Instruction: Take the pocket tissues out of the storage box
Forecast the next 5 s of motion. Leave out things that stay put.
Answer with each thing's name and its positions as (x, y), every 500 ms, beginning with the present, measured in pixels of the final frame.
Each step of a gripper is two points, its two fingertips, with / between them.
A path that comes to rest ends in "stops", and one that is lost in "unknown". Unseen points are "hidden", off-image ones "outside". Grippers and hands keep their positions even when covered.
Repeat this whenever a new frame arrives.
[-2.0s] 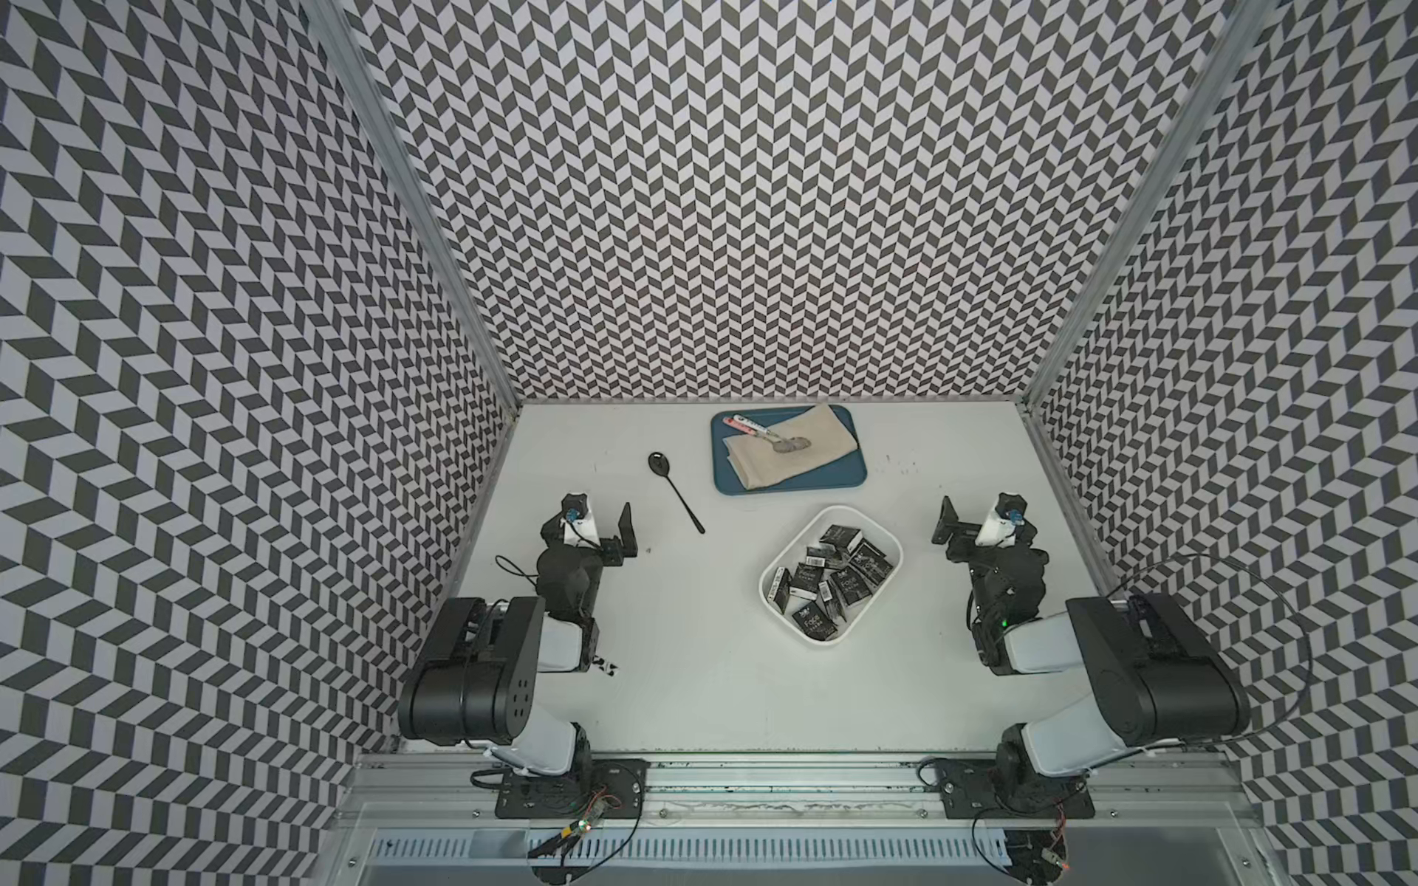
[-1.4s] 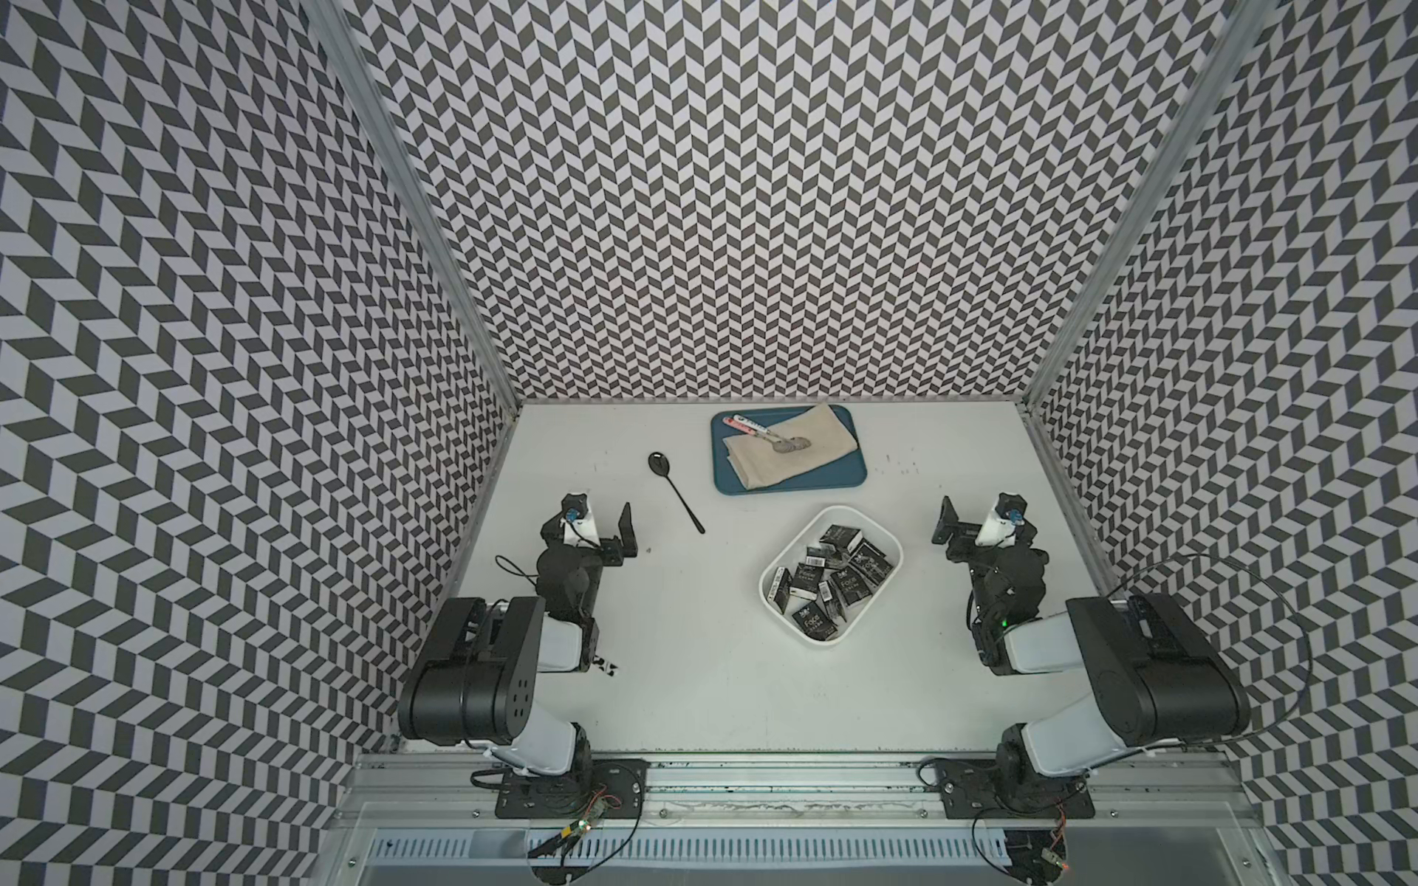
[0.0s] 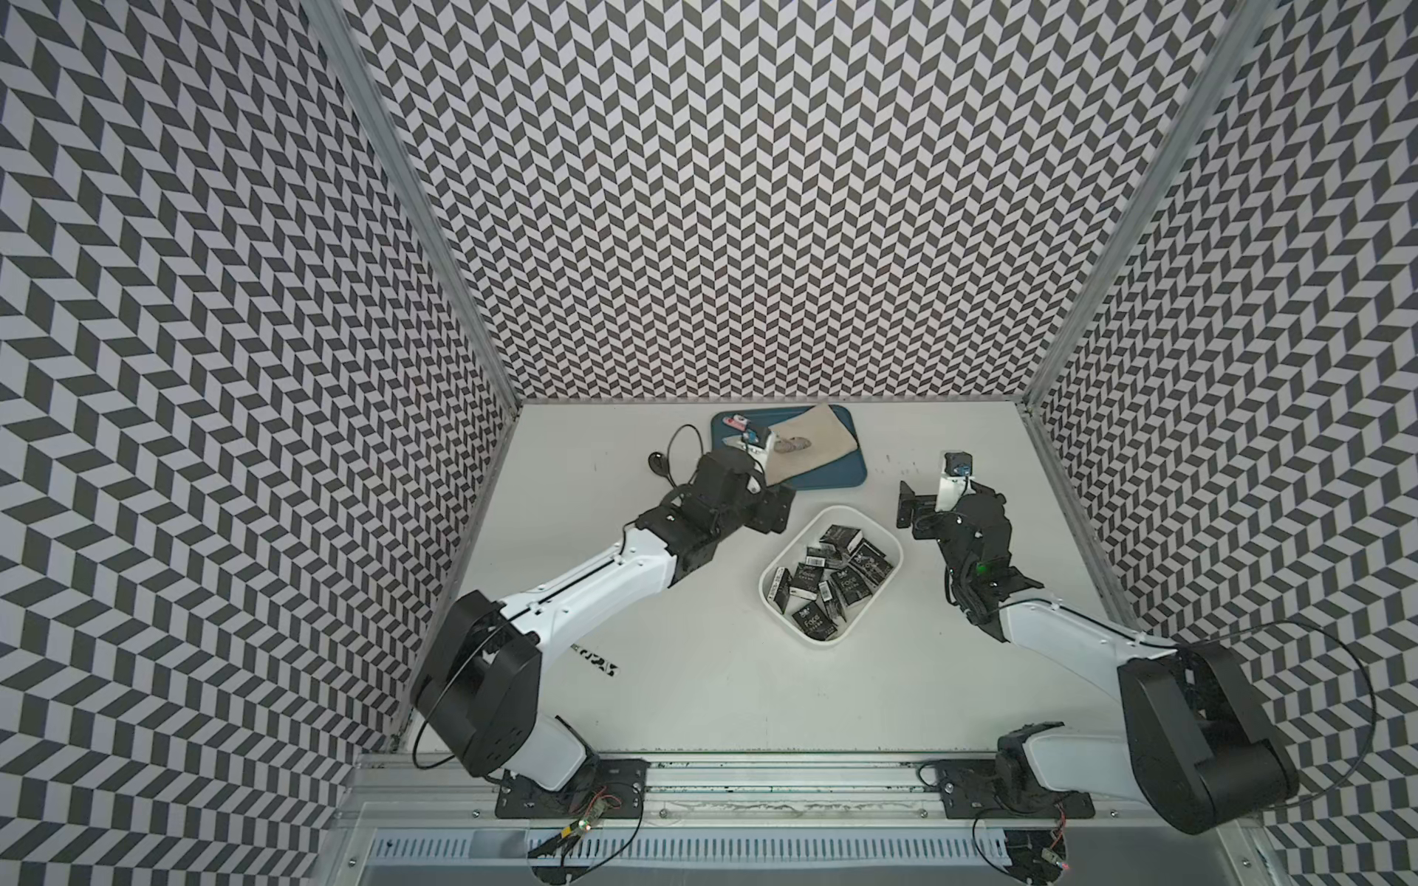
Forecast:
white storage box: (831, 574) (831, 574) (831, 574) (827, 572) (798, 565) (758, 563) stops
black pocket tissue pack: (829, 598) (829, 598) (829, 598) (825, 596) (804, 588) (769, 583) (768, 583) (767, 583) (767, 583) (767, 583) (772, 563)
black pocket tissue pack: (782, 589) (782, 589) (782, 589) (780, 587) (760, 592) (729, 600) stops
black pocket tissue pack: (822, 552) (822, 552) (822, 552) (820, 550) (782, 546) (736, 547) stops
black pocket tissue pack: (869, 569) (869, 569) (869, 569) (865, 566) (828, 548) (782, 538) (781, 538) (780, 538) hidden hidden (780, 538)
robot's left gripper: (748, 474)/(794, 490) (795, 526)/(826, 543) (795, 530)/(818, 542) (792, 531)/(803, 536) (765, 538)/(770, 539) (714, 546)/(718, 546) (689, 539)/(718, 535) (646, 529)/(680, 514) (632, 528)/(665, 509) (629, 531)/(662, 512) (621, 531)/(653, 511)
robot's right gripper: (903, 483)/(960, 481) (906, 486)/(963, 486) (905, 488)/(961, 488) (898, 485)/(954, 484) (870, 488)/(924, 477) (834, 502)/(877, 477) (773, 551)/(799, 514) (755, 572)/(772, 544) (762, 580)/(776, 556) (764, 582)/(773, 566) (766, 559)/(772, 551)

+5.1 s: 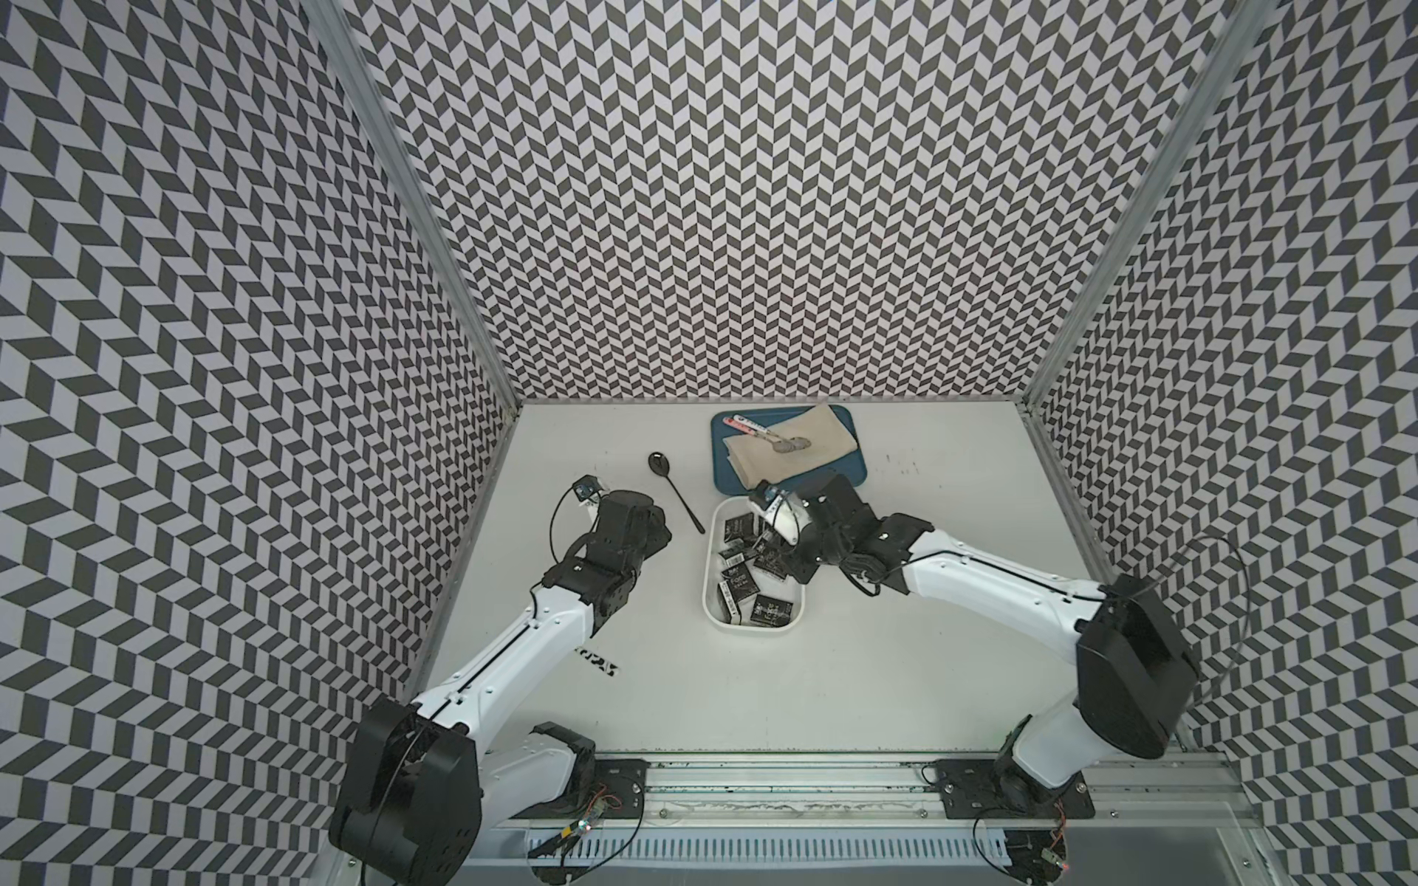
black pocket tissue pack: (773, 560) (846, 512) (836, 536) (839, 538) (837, 538) (833, 542) (827, 547) (823, 549) (827, 528) stops
robot's right gripper: (770, 544)/(776, 536) (843, 503)/(850, 502) (833, 528)/(840, 527) (843, 524)/(861, 522) (842, 533)/(855, 531) (836, 548)/(850, 545) (821, 554)/(838, 550) (821, 554)/(832, 551) (834, 529)/(843, 529) (838, 518)/(856, 518) (783, 526)/(801, 514)

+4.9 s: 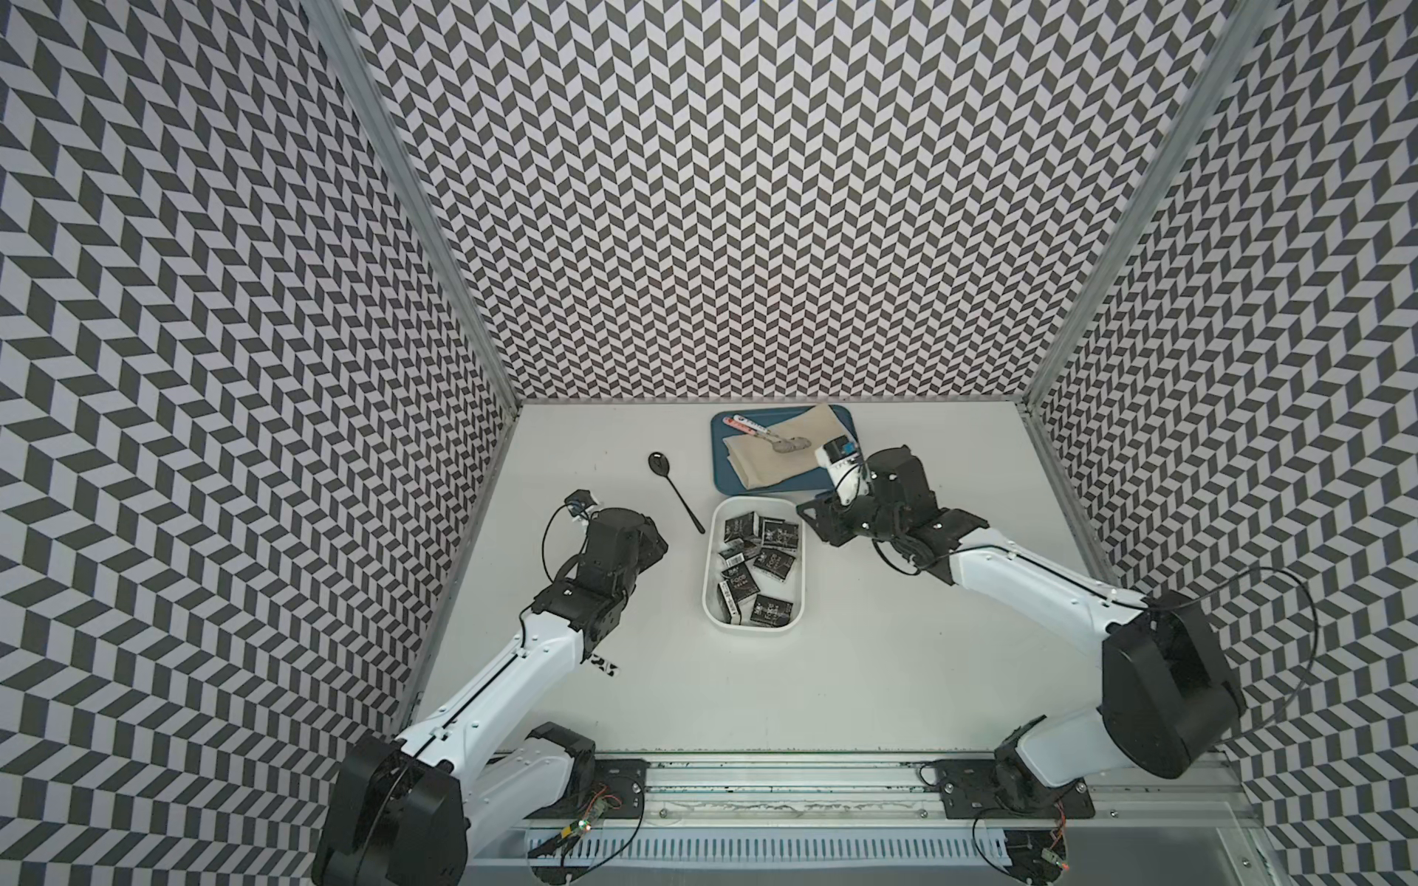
black pocket tissue pack: (729, 600) (729, 600) (729, 600) (729, 600) (729, 599) (743, 591) (814, 577) (849, 574) (854, 575) stops
robot's right gripper: (797, 510)/(815, 500) (738, 590)/(757, 571) (721, 602)/(738, 586) (721, 602)/(734, 591) (723, 598)/(730, 592) (731, 573)/(736, 569) (839, 537)/(844, 536) (844, 569)/(862, 567) (853, 567)/(873, 564) (855, 573)/(871, 572) (867, 566)/(876, 566)

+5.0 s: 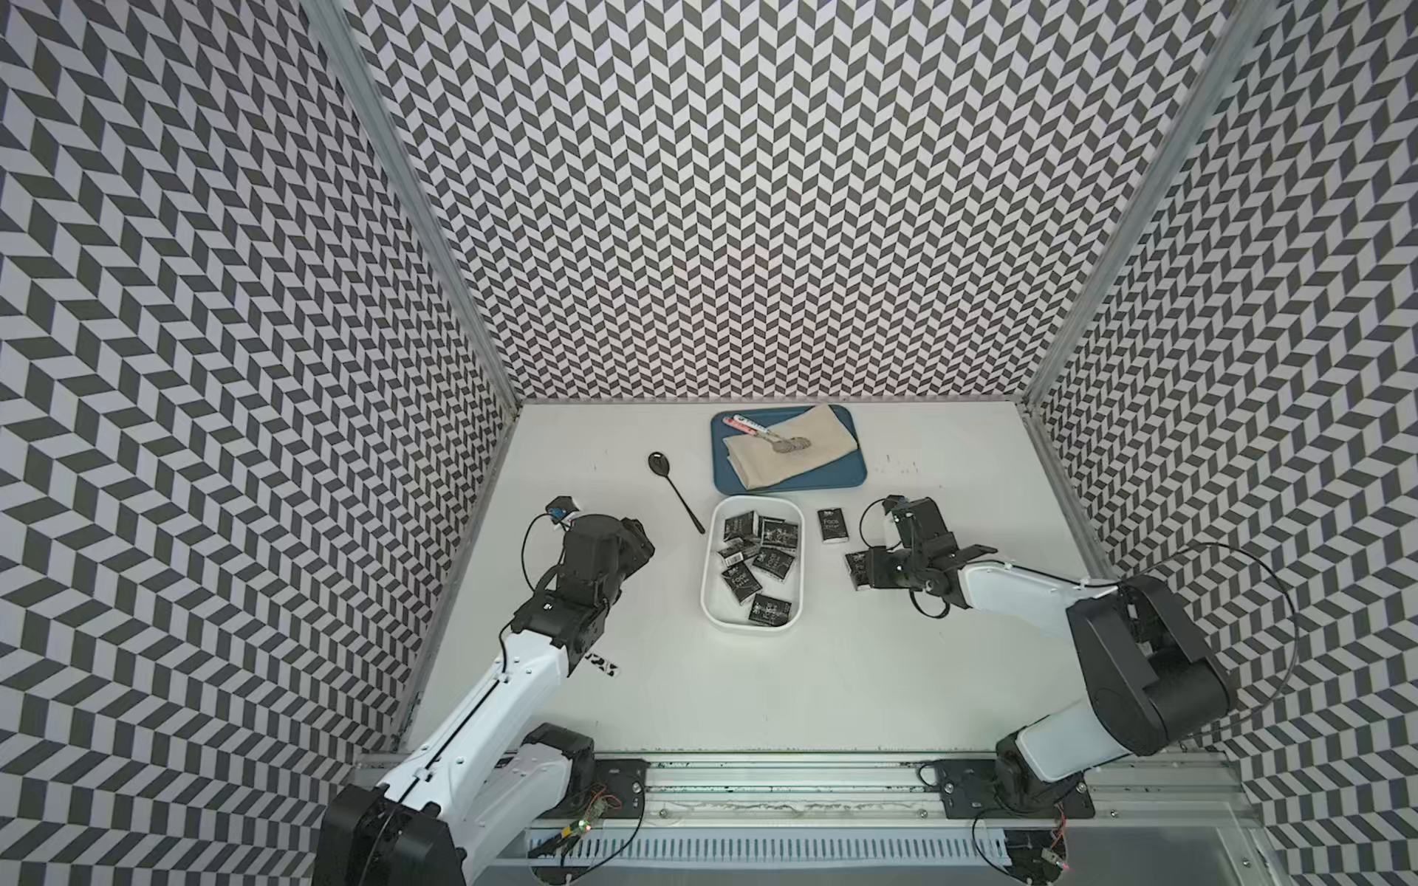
black pocket tissue pack: (860, 569) (884, 547) (868, 528) (856, 523) (854, 521) (855, 523) hidden hidden (855, 523) stops
robot's right gripper: (867, 566)/(876, 566) (890, 546)/(899, 548) (870, 526)/(877, 527) (861, 525)/(868, 527) (857, 519)/(865, 521) (859, 511)/(875, 515) (766, 515)/(784, 504) (746, 549)/(757, 521) (735, 566)/(742, 535) stops

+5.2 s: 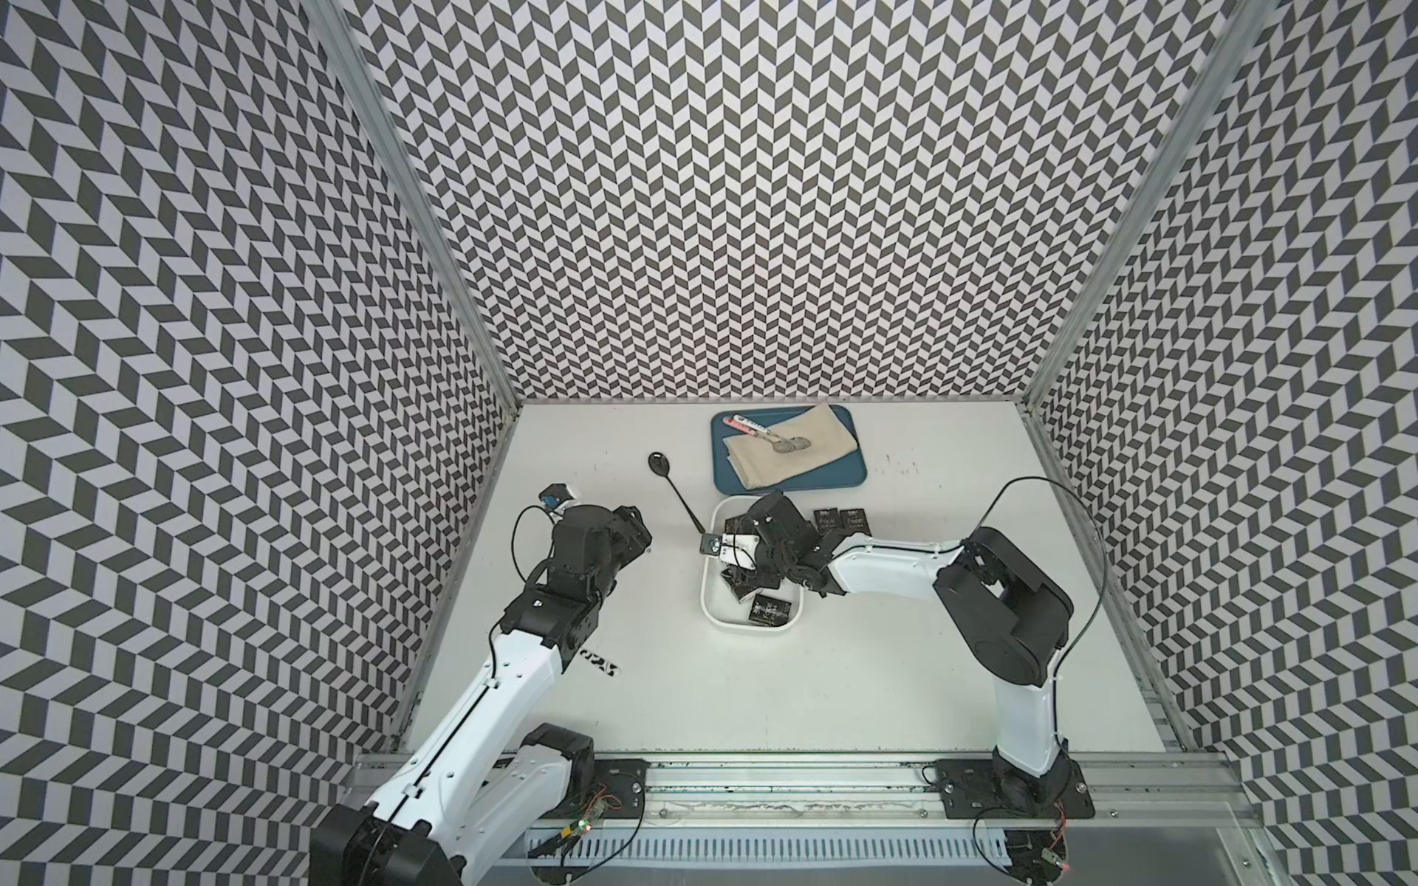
black pocket tissue pack: (738, 552) (740, 547) (818, 476) (893, 521) (900, 529) (907, 528) (913, 528) (910, 531) (896, 526) (883, 523) (880, 523)
robot's right gripper: (732, 566)/(736, 541) (735, 555)/(737, 546) (815, 476)/(821, 471) (894, 516)/(900, 517) (897, 525)/(904, 526) (903, 518)/(924, 522) (911, 518)/(934, 523) (915, 527)/(931, 531) (895, 523)/(906, 525) (885, 520)/(895, 523) (880, 520)/(891, 523)

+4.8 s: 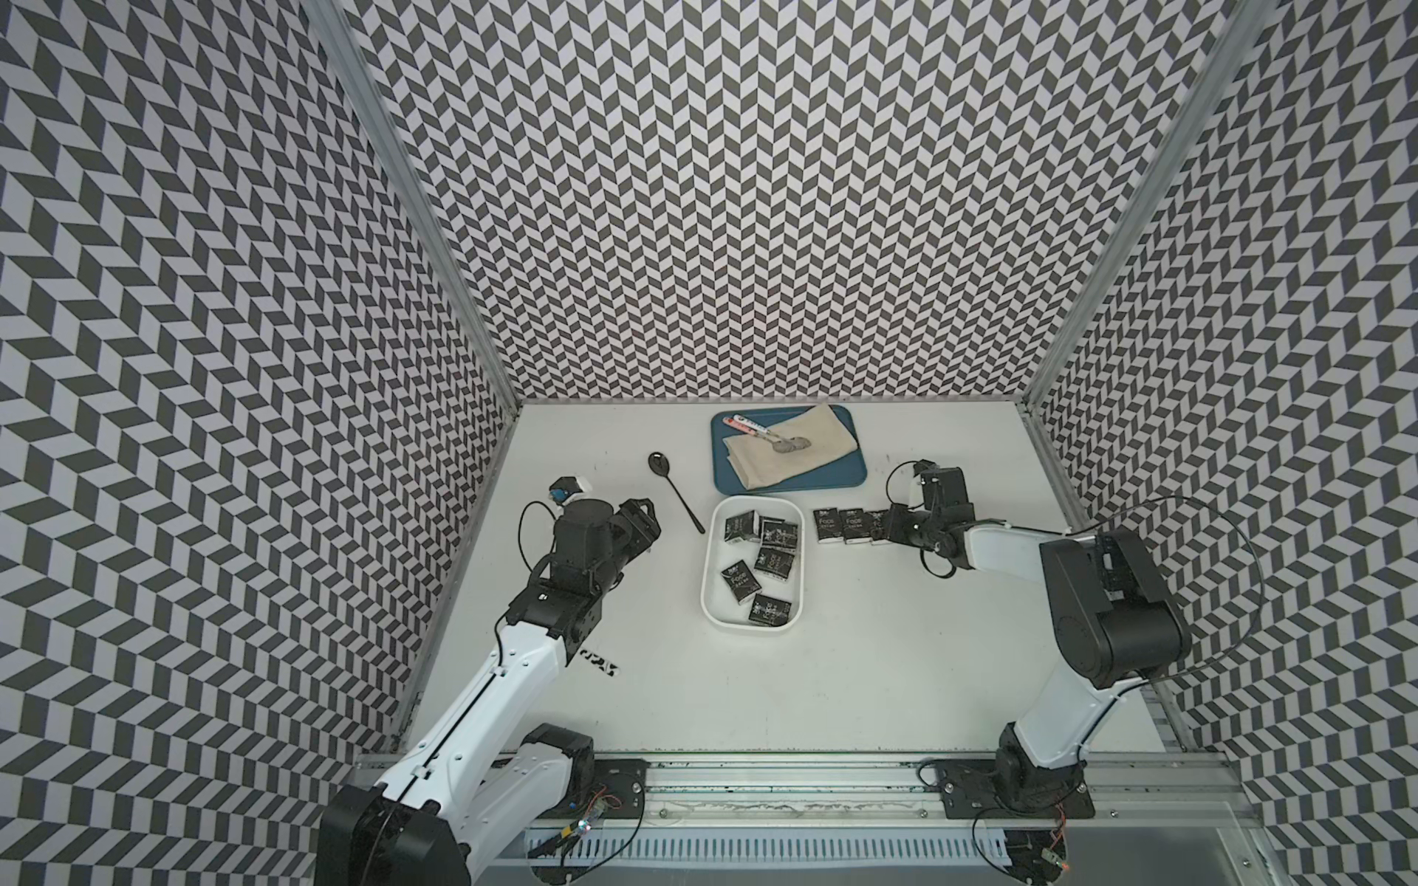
black pocket tissue pack: (780, 538) (780, 538) (780, 538) hidden hidden hidden hidden (857, 501) (898, 512) (914, 523) (920, 527)
robot's right gripper: (880, 521)/(891, 523) (879, 508)/(894, 510) (781, 501)/(801, 491) (768, 542)/(785, 523) (771, 553)/(787, 532) (774, 546)/(784, 534) (774, 540)/(777, 536) (815, 492)/(819, 490) (915, 507)/(921, 507) (914, 527)/(922, 527) (929, 506)/(951, 511)

